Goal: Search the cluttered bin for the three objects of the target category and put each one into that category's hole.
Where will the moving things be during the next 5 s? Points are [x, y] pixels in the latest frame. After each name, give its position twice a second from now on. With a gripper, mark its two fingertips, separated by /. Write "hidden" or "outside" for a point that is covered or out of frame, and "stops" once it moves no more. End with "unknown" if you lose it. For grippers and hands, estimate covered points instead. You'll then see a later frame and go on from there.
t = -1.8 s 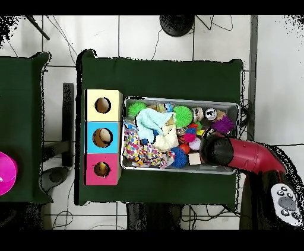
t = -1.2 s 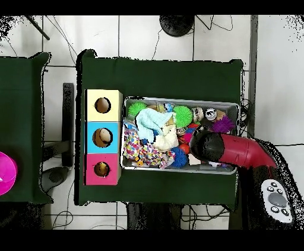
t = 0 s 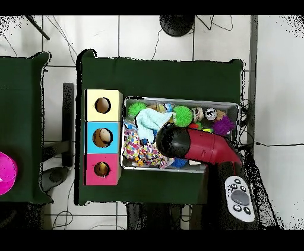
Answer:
light blue cloth: [152, 123] [152, 123] [152, 123] [152, 124] [154, 126] [156, 127] [156, 127] [167, 130] [175, 131] [183, 130] [190, 129]
cream cloth: [167, 139] [167, 139] [167, 139] [167, 139] [166, 140] [166, 141] [166, 141] [170, 145] [174, 148] [180, 147] [183, 146]
green spiky ball: [182, 116] [182, 116] [182, 116] [182, 116] [182, 116] [183, 116] [184, 116] [188, 114] [190, 113] [192, 113] [194, 112]
silver can: [211, 114] [211, 114] [211, 114] [211, 114] [211, 114] [211, 114] [211, 114] [218, 114] [221, 114] stops
gripper: [174, 129]/[182, 135] [165, 127]/[172, 132] [159, 126]/[166, 132] [160, 128]/[166, 133] [161, 131]/[168, 136] [165, 132]/[165, 132] [167, 132]/[167, 132] [184, 137]/[184, 137] [195, 139]/[195, 139] [203, 141]/[203, 141] [211, 138]/[211, 138]

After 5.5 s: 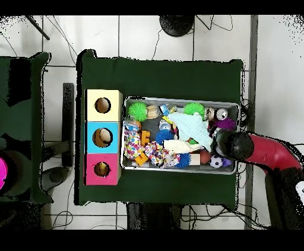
gripper: [217, 133]/[221, 136] [223, 131]/[231, 136] [222, 131]/[230, 135] [218, 130]/[227, 134] [209, 126]/[218, 131] [210, 126]/[219, 132] [209, 125]/[217, 131] [199, 127]/[207, 132] [188, 125]/[196, 130] [175, 125]/[183, 131] [167, 129]/[174, 135]

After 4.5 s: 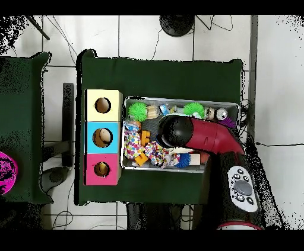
cream cloth: [181, 146] [181, 146] [181, 146] [181, 147] [181, 147] [181, 147] [181, 147] [183, 147] [186, 145] [189, 145] [189, 146]
crumpled polka-dot cloth: [162, 155] [162, 155] [162, 155] [160, 156] [159, 156] [158, 156] [159, 156] [166, 153] [184, 144] [202, 137] [211, 129]
orange bowl: hidden hidden hidden hidden [13, 133] [28, 126] hidden [87, 126] [86, 124] hidden [87, 115]
gripper: [173, 126]/[181, 132] [167, 130]/[174, 136] [161, 146]/[168, 152] [158, 159]/[164, 165] [158, 158]/[164, 165] [160, 159]/[160, 160] [161, 160]/[161, 160] [170, 155]/[170, 155] [188, 144]/[188, 144] [206, 140]/[206, 140] [217, 138]/[217, 138]

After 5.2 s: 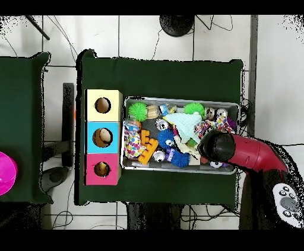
light blue cloth: [186, 126] [184, 126] [182, 127] stops
cream cloth: [188, 147] [185, 150] [183, 151] stops
crumpled polka-dot cloth: [214, 126] [209, 130] [207, 131] [205, 131] [203, 129] [203, 128] [203, 129] [204, 129] stops
gripper: [216, 136]/[216, 136] [210, 137]/[210, 137] [205, 137]/[208, 140] [201, 136]/[209, 142] [197, 134]/[204, 139] [195, 136]/[204, 142] [199, 133]/[207, 139] [210, 136]/[218, 143] [207, 136]/[214, 143] [193, 136]/[200, 143] [181, 134]/[188, 140]

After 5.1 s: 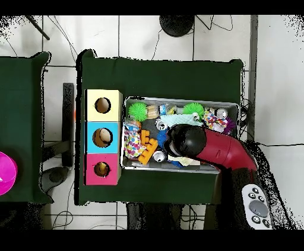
gripper: [179, 134]/[186, 140] [168, 136]/[175, 143] [160, 133]/[167, 140] [151, 133]/[156, 140] [142, 140]/[145, 148] [139, 141]/[142, 149] [139, 140]/[143, 148] [144, 141]/[144, 141] [152, 139]/[152, 139] [168, 142]/[168, 142] [182, 147]/[182, 147]

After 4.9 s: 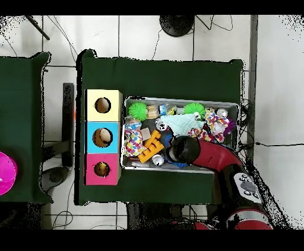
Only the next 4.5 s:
polka-dot cloth: [134, 143] [134, 143] [134, 143] [134, 143] [134, 144] [132, 144] [130, 145] [130, 146] [130, 149] [130, 150]
gripper: [181, 146]/[181, 146] [179, 142]/[185, 148] [173, 142]/[178, 150] [167, 137]/[172, 145] [155, 137]/[160, 145] [138, 139]/[144, 146] [135, 139]/[141, 146] [136, 139]/[141, 146] [138, 148]/[142, 155] [140, 157]/[144, 165]

